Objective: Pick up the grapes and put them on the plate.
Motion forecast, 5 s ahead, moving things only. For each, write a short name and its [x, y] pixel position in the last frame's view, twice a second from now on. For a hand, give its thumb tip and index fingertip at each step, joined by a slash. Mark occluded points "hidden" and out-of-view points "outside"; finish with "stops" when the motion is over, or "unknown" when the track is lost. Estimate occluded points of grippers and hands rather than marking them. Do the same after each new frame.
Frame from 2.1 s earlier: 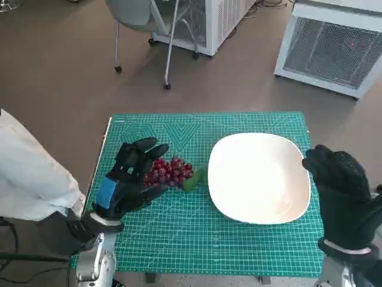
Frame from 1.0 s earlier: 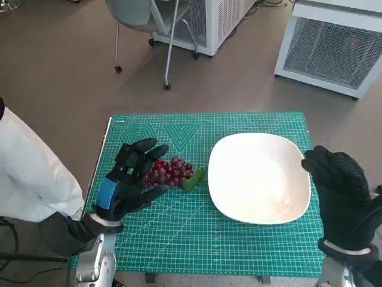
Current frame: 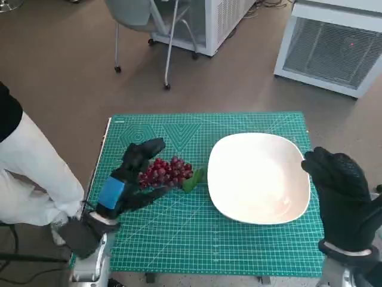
left black robot hand with blue tape: [168, 189]/[164, 143] [172, 195]/[174, 145] [176, 201]/[184, 146] [177, 196]/[185, 151] [178, 193]/[184, 153] [177, 190]/[181, 154] [176, 187]/[180, 154] [177, 185]/[182, 156] [179, 184]/[187, 161] [178, 182]/[187, 164] [177, 181]/[186, 166]

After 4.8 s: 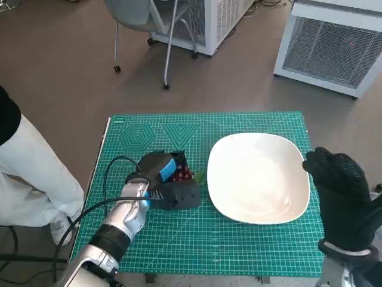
bunch of red grapes with green leaf: [175, 175] [173, 175] [172, 172] [171, 166] [170, 159] [174, 158] [203, 163] [247, 167] [262, 168] [269, 169] [273, 178]
left black robot hand with blue tape: [178, 181]/[186, 166] [176, 181]/[185, 166] [174, 179]/[184, 162] [171, 175]/[184, 152] [168, 170]/[183, 142] [170, 171]/[187, 139] [197, 175]/[215, 144] [239, 174]/[263, 146] [252, 174]/[279, 147] [258, 175]/[286, 149] [262, 183]/[294, 153]
right black-gloved robot hand: [380, 200]/[321, 149] [380, 200]/[321, 149] [380, 198]/[321, 149] [380, 194]/[319, 149] [380, 190]/[318, 148] [380, 188]/[318, 147] [381, 191]/[319, 148] [381, 201]/[323, 151] [381, 208]/[327, 153] [381, 213]/[330, 154] [381, 213]/[331, 154]

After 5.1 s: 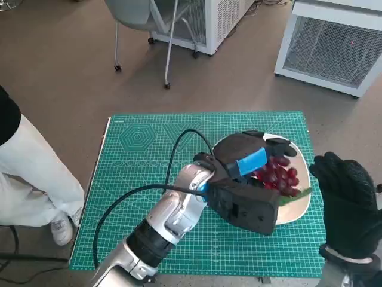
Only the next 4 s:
left black robot hand with blue tape: [263, 185]/[295, 154] [260, 184]/[295, 142] [230, 175]/[255, 132] [201, 166]/[215, 122] [171, 158]/[175, 112] [162, 167]/[170, 122] [162, 172]/[171, 127] [163, 175]/[172, 129] [164, 177]/[172, 132]
right black-gloved robot hand: [381, 213]/[331, 154] [381, 213]/[331, 154] [381, 209]/[328, 152] [381, 205]/[325, 151] [381, 202]/[323, 149] [381, 199]/[322, 147] stops

